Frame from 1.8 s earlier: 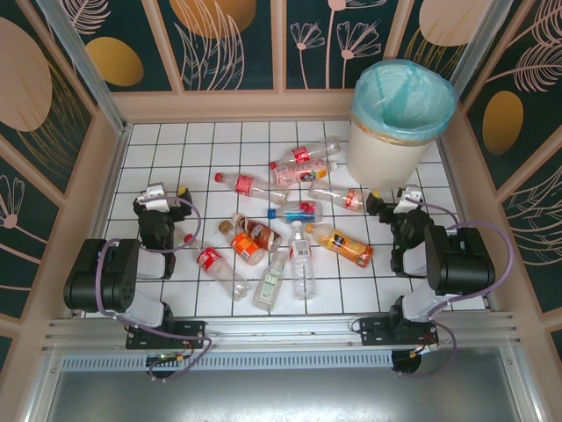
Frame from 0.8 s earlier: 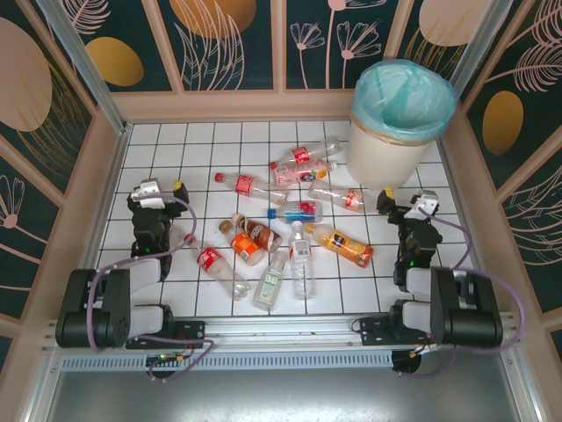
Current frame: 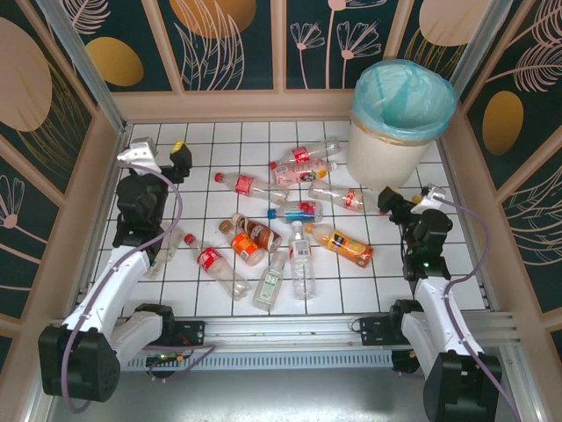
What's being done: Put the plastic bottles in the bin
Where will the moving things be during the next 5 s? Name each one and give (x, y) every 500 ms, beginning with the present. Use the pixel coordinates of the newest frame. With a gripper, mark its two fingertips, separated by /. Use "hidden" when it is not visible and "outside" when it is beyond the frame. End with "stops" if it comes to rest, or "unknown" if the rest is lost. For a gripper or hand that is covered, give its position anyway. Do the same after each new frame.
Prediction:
robot's left gripper: (149, 144)/(178, 141) (213, 134)/(240, 144) (268, 166)/(286, 189) (311, 187)/(324, 213) (324, 186)/(339, 213) (322, 188)/(337, 213) (317, 190)/(333, 215) stops
robot's right gripper: (388, 187)/(412, 196) (381, 191)/(403, 200) (379, 195)/(397, 203) (396, 196)/(403, 207) (390, 202)/(393, 215) (389, 205)/(391, 220) (389, 203)/(391, 219) (390, 203)/(389, 216) (383, 201)/(382, 216) (384, 199)/(382, 213) (384, 196)/(382, 211)

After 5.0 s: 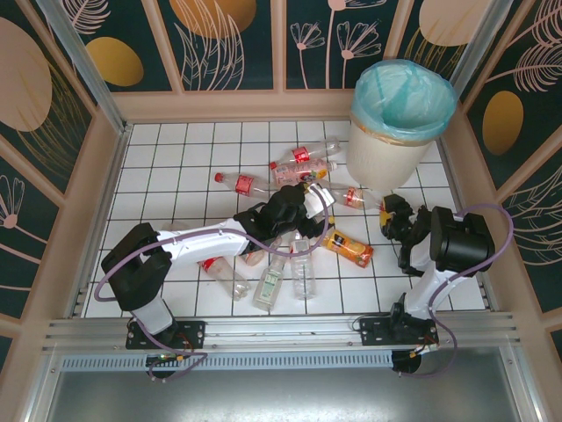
clear cola bottle with worn red label: (346, 196) (348, 194) (348, 193) (351, 193) (355, 191) (357, 188) (347, 181) (347, 131) (348, 81) (414, 60) (393, 101)
robot's left gripper: (314, 192)/(330, 216) (313, 192)/(330, 216) (310, 190)/(328, 215) (306, 192)/(323, 216) (302, 190)/(321, 214) (300, 183)/(320, 208) (285, 169)/(310, 190) (268, 155)/(300, 172) (269, 151)/(300, 168) (272, 153)/(304, 171) (274, 158)/(304, 175)
robot's right gripper: (384, 196)/(382, 211) (385, 192)/(383, 206) (385, 189)/(384, 201) (388, 192)/(387, 198) (399, 182)/(401, 187) (398, 174)/(401, 177) (381, 162)/(386, 164) (360, 136)/(365, 137) (376, 64)/(383, 65) (440, 38)/(447, 40) (403, 74)/(410, 76)

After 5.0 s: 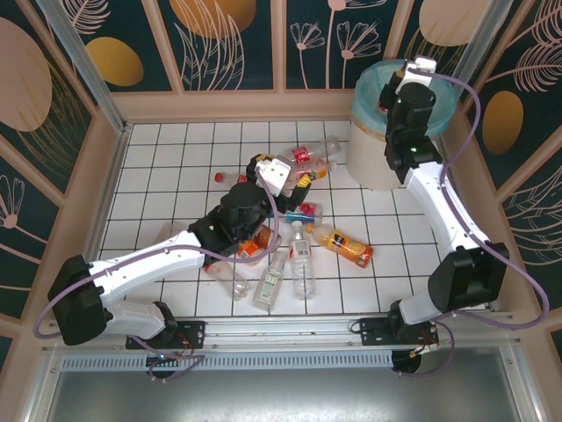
clear cola bottle with red cap: (253, 187) (253, 187) (253, 187) (253, 187) (253, 187) (253, 187) (253, 188) (252, 190) (251, 190) (250, 188) (246, 169)
robot's left gripper: (274, 158)/(304, 175) (272, 163)/(302, 180) (270, 163)/(300, 179) (247, 153)/(281, 164) (196, 182)/(227, 176) (190, 209)/(218, 201) (186, 209)/(214, 201) (186, 208)/(214, 200) (186, 208)/(215, 201) (185, 207)/(214, 200) (180, 204)/(210, 197)
robot's right gripper: (403, 73)/(411, 75) (389, 86)/(407, 90) (385, 83)/(404, 87) (324, 78)/(344, 75) (233, 127)/(250, 118) (216, 167)/(233, 157) (221, 183)/(238, 169) (223, 192)/(241, 173) (222, 185)/(233, 171) (222, 185)/(231, 173) (214, 164)/(225, 153)

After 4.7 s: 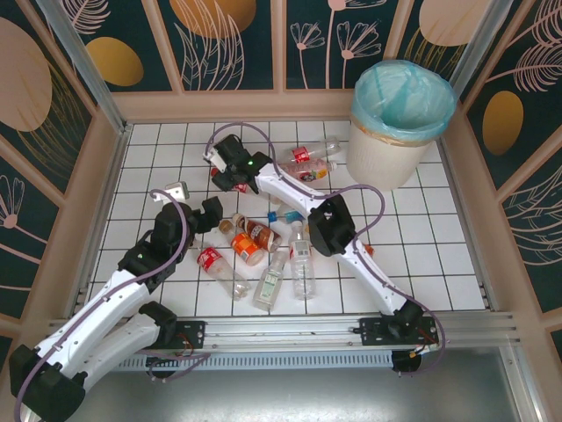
clear cola bottle with red cap: (249, 186) (243, 157) (312, 103) (363, 70) (369, 72) (375, 75) hidden hidden hidden (382, 116) (382, 116)
robot's left gripper: (183, 206)/(212, 199) (178, 201)/(208, 195) (208, 175)/(237, 180) (240, 169)/(268, 180) (239, 168)/(266, 179) (235, 168)/(264, 178) (230, 174)/(259, 183) (230, 175)/(259, 184) (229, 176)/(258, 183) (226, 186)/(255, 189) (217, 196)/(247, 193)
robot's right gripper: (220, 179)/(230, 168) (209, 139)/(221, 129) (249, 59)/(268, 51) (382, 24)/(406, 27) (381, 37)/(403, 40) (383, 30)/(405, 33) (370, 63)/(397, 66) (381, 59)/(413, 65) (371, 66)/(401, 70) (301, 115)/(324, 107) (263, 169)/(278, 160)

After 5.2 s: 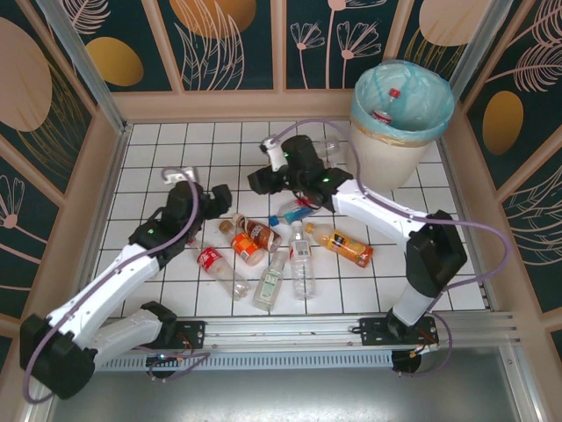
large clear cola bottle with red label: (219, 269) (219, 269) (219, 269) (219, 269) (218, 269) (217, 269) (212, 262) (219, 210) (284, 136) (369, 72) (392, 76)
robot's left gripper: (195, 197)/(223, 189) (180, 226)/(200, 210) (140, 218)/(163, 199) (121, 223)/(148, 203) (103, 230)/(128, 206) (103, 230)/(129, 206) (103, 220)/(132, 199) (109, 178)/(146, 167) (179, 150)/(207, 151) (226, 133)/(249, 137) (280, 137)/(303, 146)
robot's right gripper: (251, 178)/(266, 170) (225, 213)/(240, 205) (189, 250)/(208, 235) (190, 258)/(210, 241) (194, 264)/(213, 247) (195, 261)/(210, 248) (192, 255)/(206, 243) (191, 201)/(205, 190) (266, 102)/(285, 93) (372, 50)/(395, 48) (391, 56)/(412, 58)

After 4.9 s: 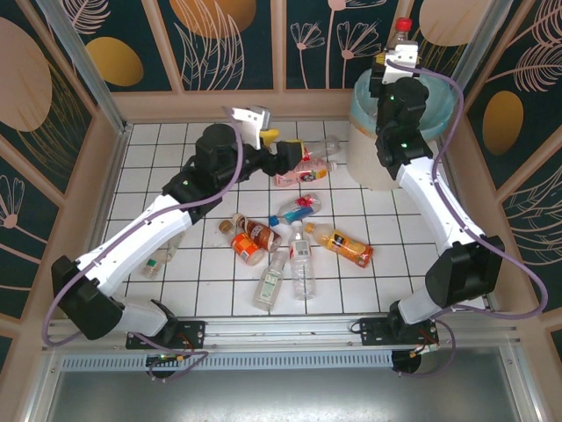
large clear cola bottle with red label: (389, 75) (401, 82) (404, 93) (398, 102) (396, 106) stops
robot's left gripper: (277, 132)/(301, 141) (271, 146)/(296, 155) (272, 148)/(297, 156) (271, 148)/(296, 156) (269, 147)/(295, 155) (258, 145)/(286, 151) (249, 163)/(278, 168) (237, 192)/(264, 198) (234, 205)/(261, 209) (231, 203)/(258, 208) (229, 203)/(257, 208)
robot's right gripper: (387, 56)/(408, 57) (406, 63)/(426, 66) (402, 74)/(429, 77) (401, 76)/(430, 80) (395, 78)/(422, 82) (391, 70)/(416, 76) (294, 145)/(313, 138) (296, 199)/(311, 195) (289, 229)/(301, 226) stops

